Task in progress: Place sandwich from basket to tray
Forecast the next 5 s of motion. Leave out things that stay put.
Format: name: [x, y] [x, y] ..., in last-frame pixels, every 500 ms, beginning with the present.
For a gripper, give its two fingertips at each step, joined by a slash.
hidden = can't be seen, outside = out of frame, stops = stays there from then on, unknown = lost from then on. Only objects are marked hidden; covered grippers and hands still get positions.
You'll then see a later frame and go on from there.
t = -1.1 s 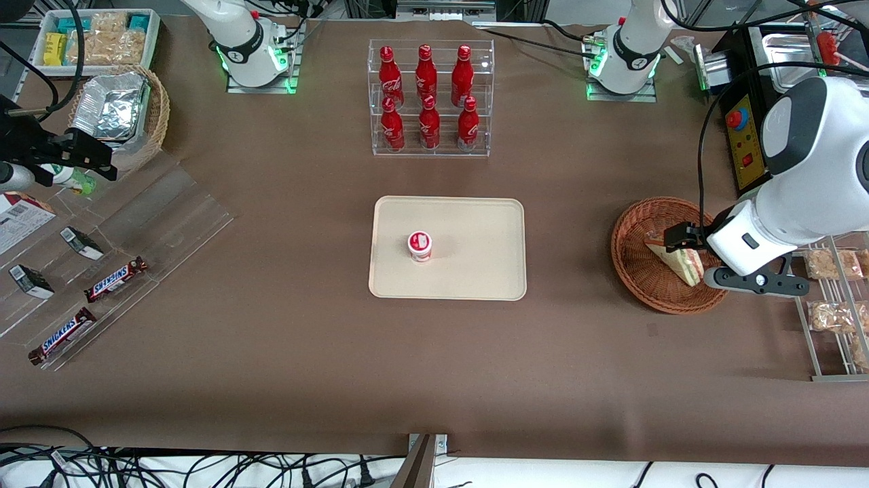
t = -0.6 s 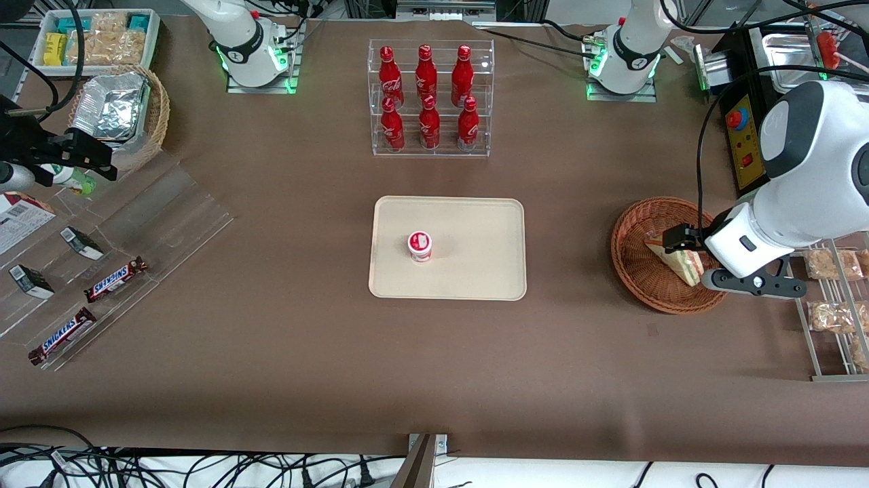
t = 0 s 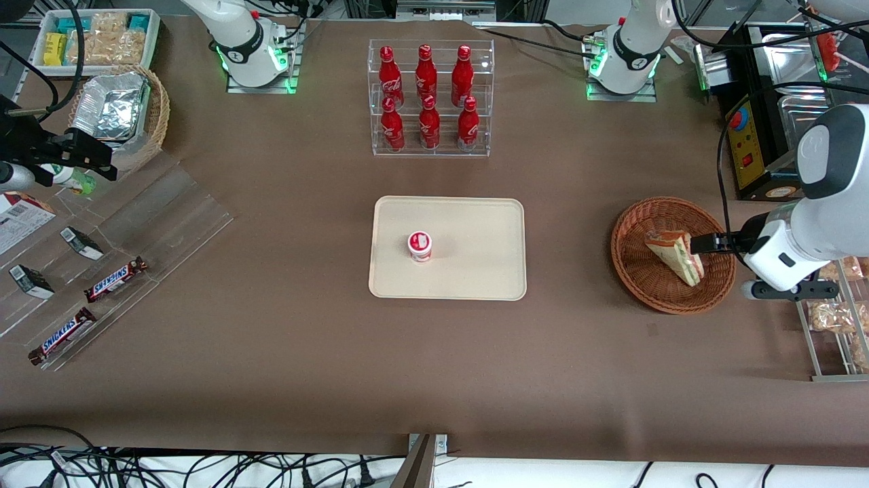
wrapped triangular sandwich: [678, 256] [678, 256] [678, 256] [678, 256] [678, 256] [677, 256] [673, 256] [668, 255] [606, 250] [537, 245] [483, 243]
gripper: [694, 249]/[741, 248] [706, 257]/[747, 244] [678, 257]/[710, 238] [668, 253]/[697, 233] [665, 252]/[692, 230] [671, 250]/[683, 239] [672, 251]/[684, 241] [659, 246]/[674, 237] [603, 235]/[621, 229] [521, 226]/[540, 224] [470, 223]/[488, 223]

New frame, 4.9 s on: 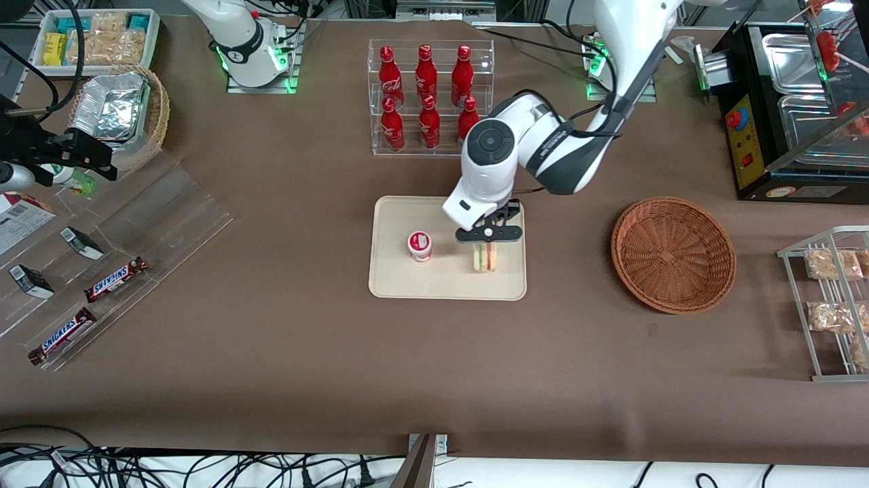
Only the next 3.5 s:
gripper: [477, 224]/[494, 223] [470, 228]/[486, 228] [474, 231]/[490, 231] [472, 232]/[491, 231] [464, 232]/[501, 231] [496, 243]/[537, 237] [540, 251]/[585, 241] [612, 260]/[660, 254]

